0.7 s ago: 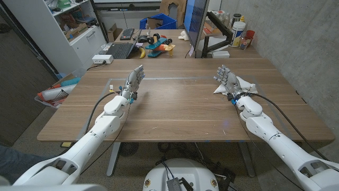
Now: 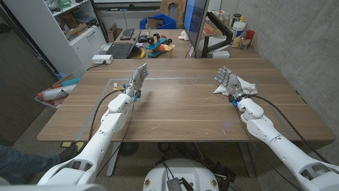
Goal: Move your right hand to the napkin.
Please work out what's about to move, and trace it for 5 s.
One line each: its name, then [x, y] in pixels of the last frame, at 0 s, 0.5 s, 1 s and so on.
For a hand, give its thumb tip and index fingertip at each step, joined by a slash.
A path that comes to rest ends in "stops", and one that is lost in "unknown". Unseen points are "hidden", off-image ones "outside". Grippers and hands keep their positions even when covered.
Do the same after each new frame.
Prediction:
right robot hand: [226, 72]/[224, 67] [226, 71]/[224, 65] [227, 69]/[224, 64] [226, 67]/[224, 61] [226, 65]/[225, 60] [226, 64]/[225, 59] [225, 62]/[225, 59] [225, 60]/[225, 58] stops

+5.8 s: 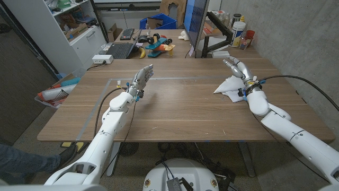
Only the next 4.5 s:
right robot hand: [224, 60]/[228, 57] [223, 61]/[228, 56] [222, 62]/[228, 56] [222, 64]/[227, 57] [222, 65]/[227, 58] [223, 67]/[228, 60] [223, 69]/[229, 62] [224, 70]/[229, 64] [225, 72]/[230, 66] [225, 74]/[230, 68]

